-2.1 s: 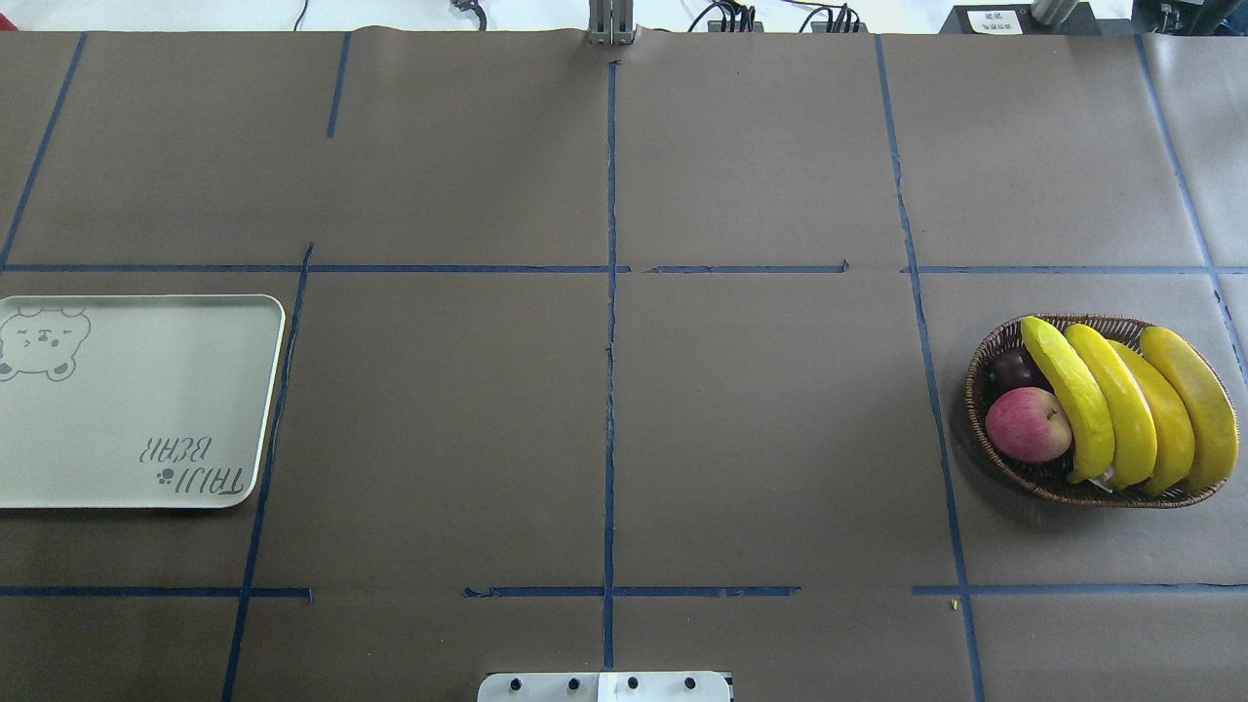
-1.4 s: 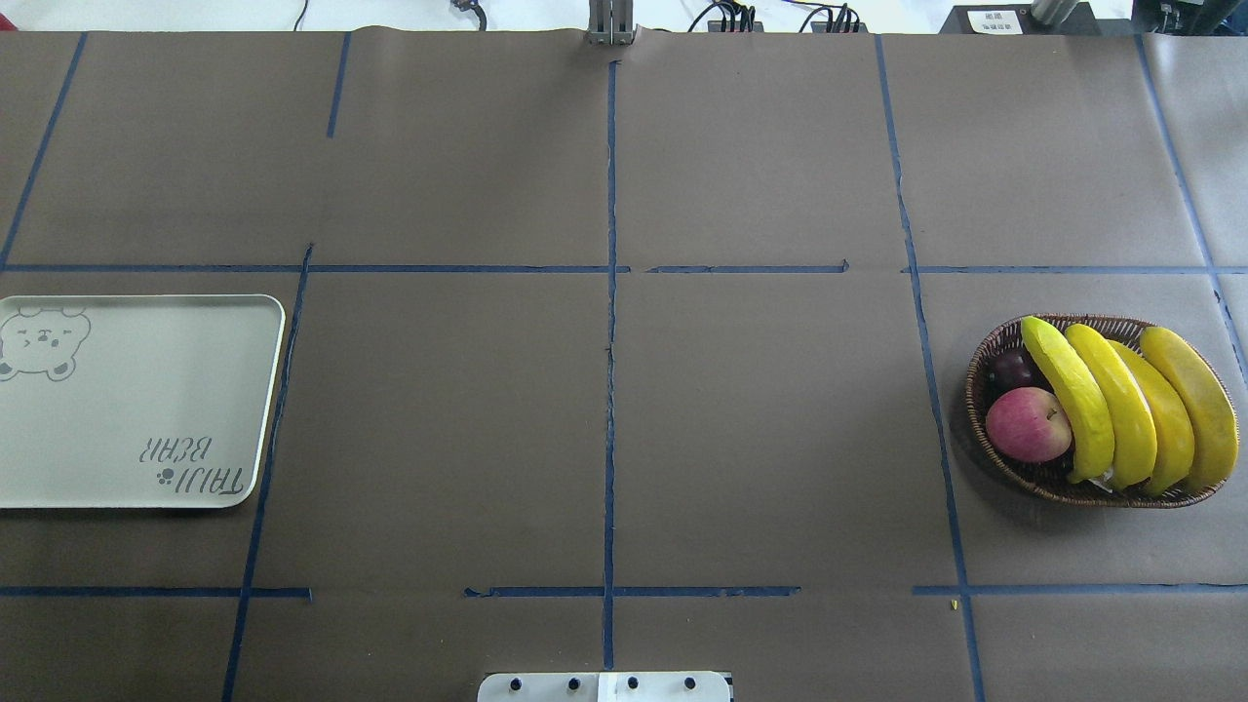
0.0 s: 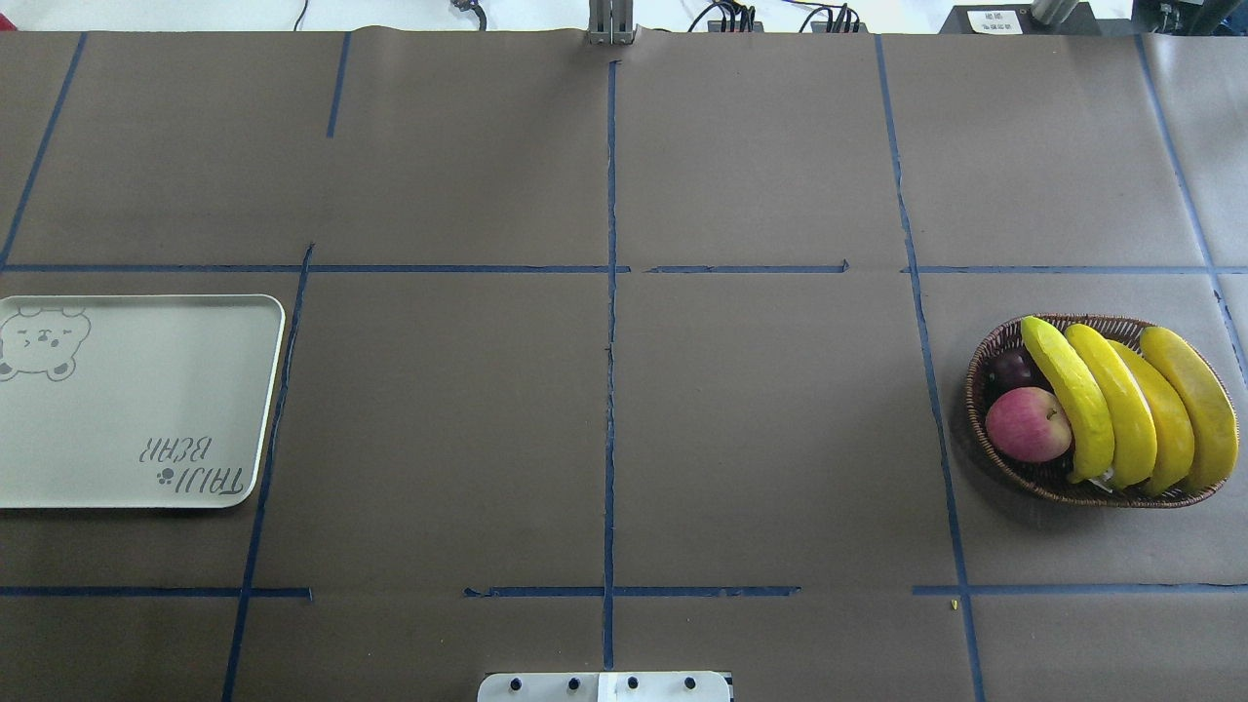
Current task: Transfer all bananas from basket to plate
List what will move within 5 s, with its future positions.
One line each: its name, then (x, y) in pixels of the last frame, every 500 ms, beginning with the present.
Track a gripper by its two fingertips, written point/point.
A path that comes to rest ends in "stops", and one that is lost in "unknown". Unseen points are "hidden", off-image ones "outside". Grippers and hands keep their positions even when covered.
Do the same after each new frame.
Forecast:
dark yellow banana: (1201, 402) (1201, 402) (1201, 402) (1201, 402) (1201, 402) (1201, 402) (1202, 401) (1203, 400) (1202, 398) (1211, 394) (1233, 349)
robot's right gripper: outside outside outside outside (1226, 403)/outside (1206, 420)/outside (1202, 427)/outside (1197, 433)/outside (1199, 432)/outside (1214, 428)/(1243, 420) outside

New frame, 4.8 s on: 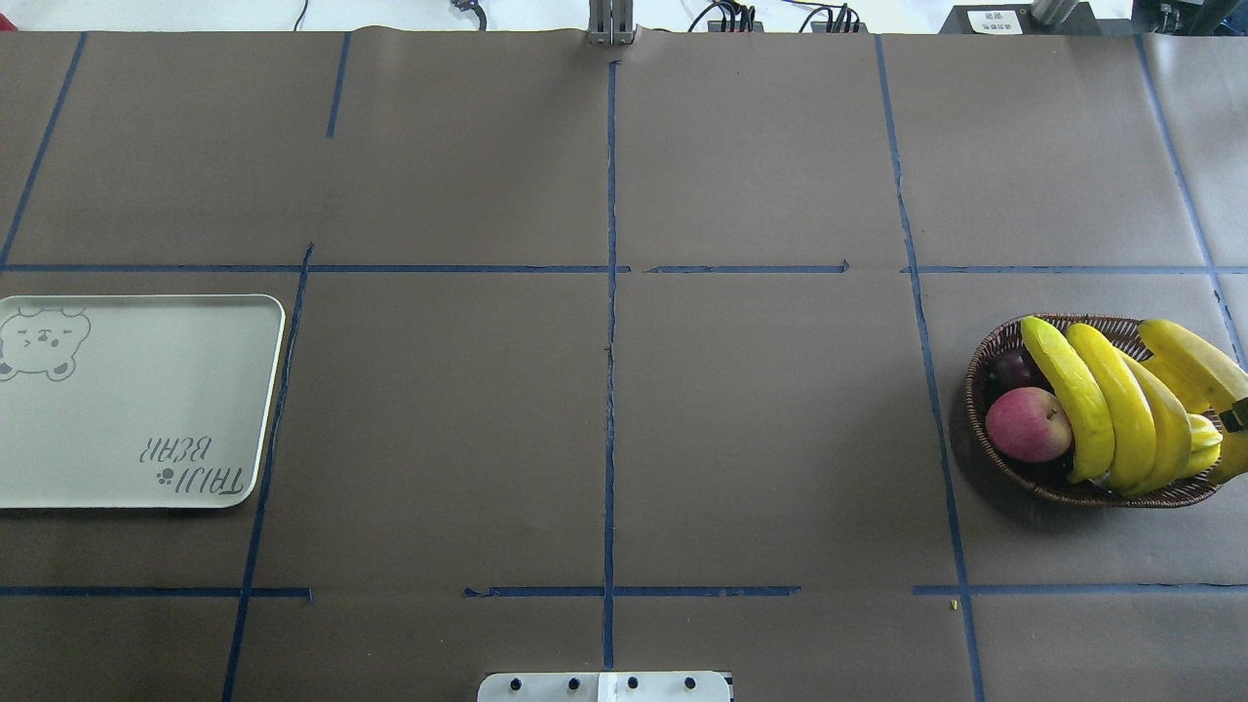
dark yellow banana: (1221, 392) (1223, 290) (1072, 181) (844, 187) (690, 260) (634, 292) (610, 308) (605, 314) (605, 314) (601, 314) (483, 307)
robot's left gripper: outside outside outside outside (188, 179)/(247, 122) (430, 208)/(494, 140) (543, 259)/(610, 194) (574, 288)/(636, 232) (597, 282)/(627, 256) (595, 279)/(618, 259) (504, 269)/(527, 251)
robot's right gripper: outside outside (1106, 184)/(1135, 187) (832, 204)/(865, 214) (664, 295)/(696, 303) (608, 340)/(640, 346) (594, 348)/(626, 353) (592, 348)/(625, 354) (592, 349)/(625, 354) (577, 343)/(651, 356) (598, 321)/(679, 337)

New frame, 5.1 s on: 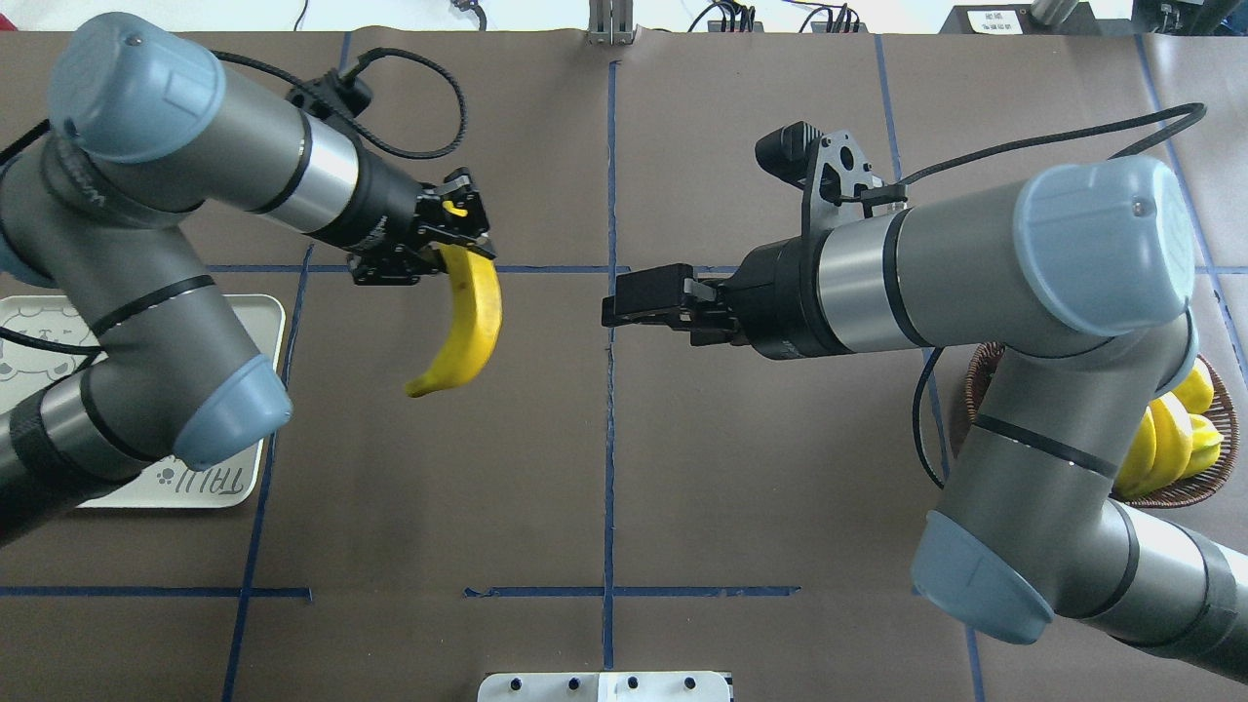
dark yellow banana: (466, 306) (243, 323) (66, 331) (8, 345) (9, 356) (19, 377) (51, 386) (56, 386) (57, 386) (57, 386) hidden
robot's left gripper: (473, 270)/(496, 253) (223, 291)/(248, 281) (56, 297)/(84, 292) (10, 322)/(37, 318) (13, 323)/(38, 316) (24, 345)/(48, 336) (2, 357)/(64, 338) (35, 307)/(101, 281) (150, 260)/(221, 228) (301, 298)/(371, 263) (332, 310)/(401, 277)
robot's right gripper: (606, 315)/(686, 333) (658, 292)/(740, 314) (696, 280)/(775, 303) (724, 279)/(804, 298) (730, 280)/(810, 298) (735, 282)/(815, 300) (740, 282)/(820, 300) (852, 310)/(932, 316) (1003, 368)/(1080, 358) (1095, 414)/(1170, 400) (1112, 414)/(1174, 403)

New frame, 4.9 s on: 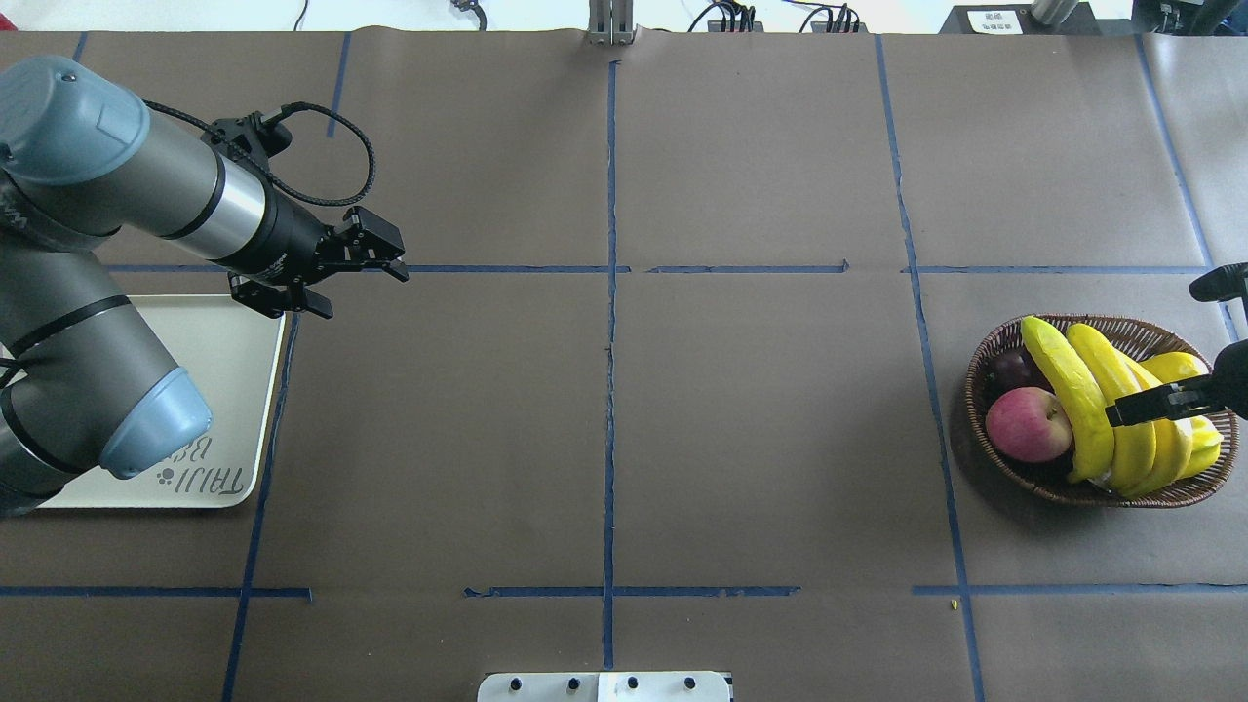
thick bright yellow banana: (1121, 402) (1121, 402) (1121, 402) (1121, 402) (1135, 391) (1175, 357) (1215, 324) (1088, 275) (925, 235) (794, 301) (662, 366)
robot's left gripper: (331, 310)/(400, 276) (332, 311)/(401, 278) (331, 312)/(400, 278) (330, 312)/(399, 279) (329, 313)/(398, 280) (330, 313)/(399, 280) (334, 312)/(403, 280) (344, 309)/(413, 275) (396, 284)/(457, 242) (460, 280)/(516, 231) (561, 345)/(624, 298)
robot's right gripper: (1110, 416)/(1177, 404) (1113, 409)/(1174, 399) (1110, 415)/(1167, 405) (1109, 422)/(1161, 412) (1117, 424)/(1149, 418) (1140, 410)/(1169, 406) (1218, 356)/(1246, 353) (1170, 266)/(1194, 270) (842, 261)/(867, 272) (668, 370)/(695, 377) (610, 413)/(638, 415)

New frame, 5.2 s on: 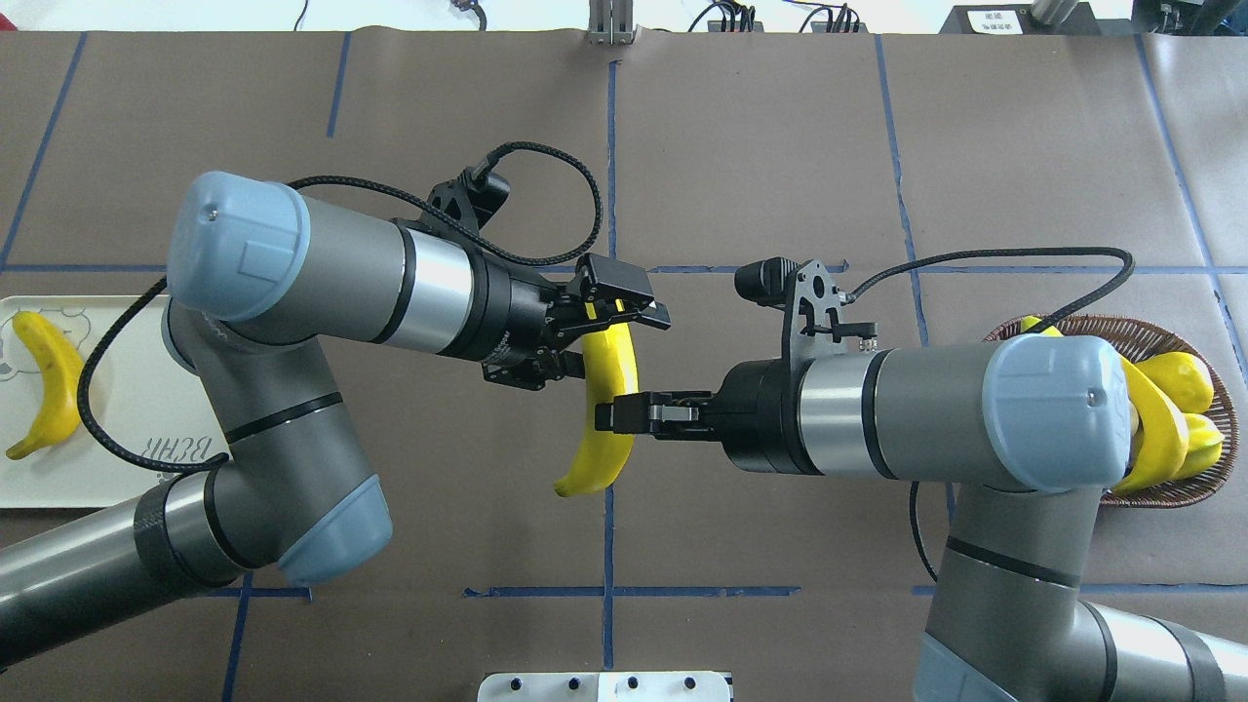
thick bright yellow banana: (606, 394) (605, 385) (603, 375) (536, 340) (416, 327) (195, 359) (126, 378) (111, 385) stops
robot's left gripper: (596, 366)/(659, 320) (610, 377)/(667, 336) (618, 347)/(643, 327) (593, 315)/(617, 294) (431, 282)/(456, 267) (221, 332)/(248, 323) (125, 362)/(153, 355) (65, 354)/(127, 347) (46, 327)/(124, 316) (58, 301)/(137, 283) (83, 288)/(160, 266)
robot's right gripper: (600, 415)/(629, 417) (598, 415)/(627, 416) (596, 416)/(638, 418) (593, 411)/(667, 415) (687, 362)/(758, 373) (807, 304)/(881, 314) (826, 292)/(901, 299) (833, 285)/(908, 293) (898, 300)/(973, 305) (1018, 366)/(1095, 360) (1055, 401)/(1131, 389)

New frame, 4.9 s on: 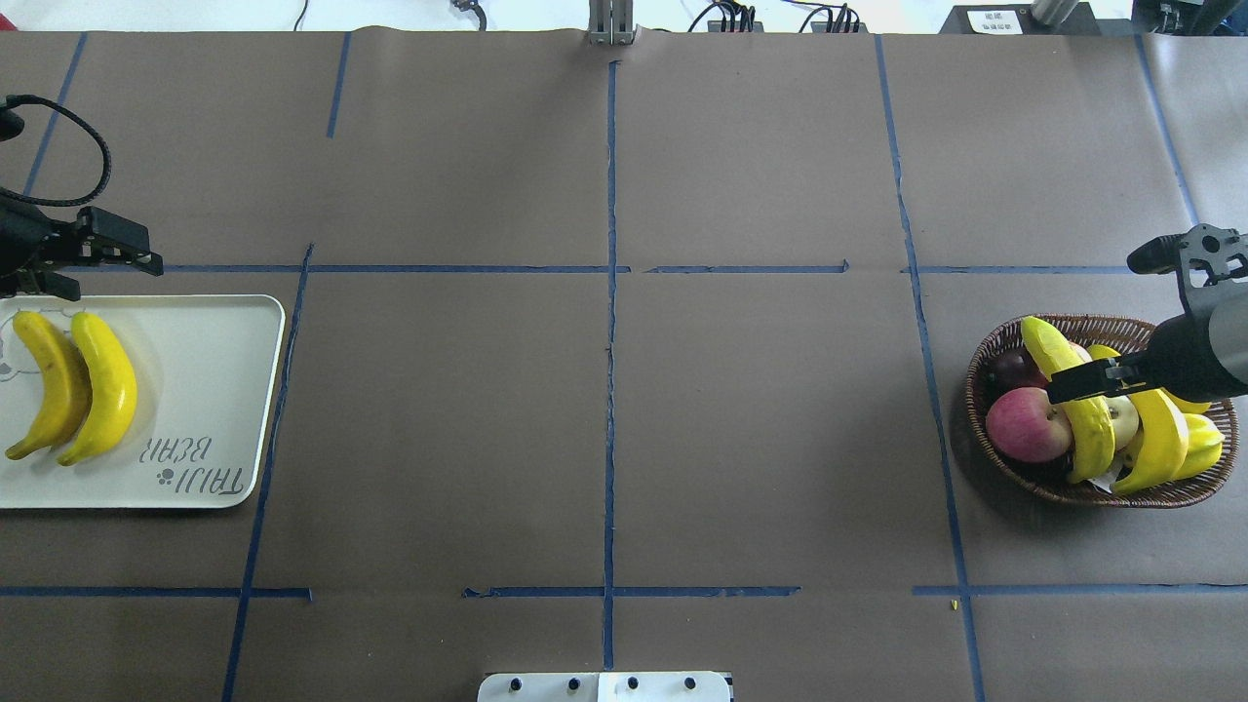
slender greenish-yellow banana: (1074, 394) (1074, 394) (1074, 394) (1076, 394) (1042, 349) (1003, 299) (924, 271) (775, 282) (642, 367) (611, 403) (606, 409)
robot's left gripper: (81, 289)/(159, 266) (86, 287)/(163, 264) (89, 289)/(167, 266) (91, 291)/(168, 268) (96, 291)/(173, 268) (110, 284)/(186, 262) (176, 279)/(249, 254) (326, 270)/(388, 229) (468, 294)/(520, 232) (552, 360)/(608, 301) (593, 376)/(649, 322)
robot's right gripper: (1054, 398)/(1130, 387) (1060, 407)/(1135, 396) (1056, 417)/(1122, 406) (1061, 422)/(1105, 414) (1086, 380)/(1115, 375) (1074, 326)/(1102, 322) (894, 293)/(921, 294) (700, 334)/(729, 341) (602, 415)/(632, 420) (589, 438)/(619, 442) (586, 442)/(616, 446)

